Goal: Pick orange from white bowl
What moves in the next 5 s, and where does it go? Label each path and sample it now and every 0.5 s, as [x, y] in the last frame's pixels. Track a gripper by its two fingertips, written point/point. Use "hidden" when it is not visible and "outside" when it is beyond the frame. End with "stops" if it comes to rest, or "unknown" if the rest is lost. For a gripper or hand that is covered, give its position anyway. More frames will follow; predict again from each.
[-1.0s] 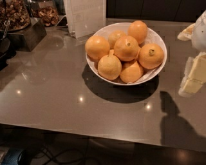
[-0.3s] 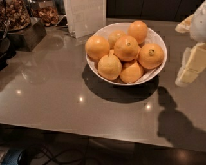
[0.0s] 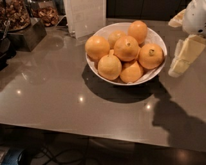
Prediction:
white gripper with yellow fingers: [172, 75]/[170, 24] [165, 70]/[165, 24] [165, 70]/[166, 25] [157, 69]/[159, 30] [154, 67]/[156, 35] [152, 71]/[152, 35] [148, 73]/[148, 39] [147, 75]/[148, 43] [145, 73]/[148, 45] [146, 71]/[150, 46] [146, 69]/[151, 47]

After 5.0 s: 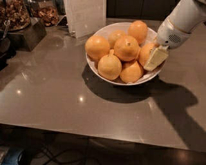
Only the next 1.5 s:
orange: [151, 55] [159, 51] [172, 49] [181, 50]
white gripper with yellow fingers: [146, 69]/[151, 47] [153, 64]/[159, 41] [165, 65]/[171, 37] [172, 67]/[180, 36]

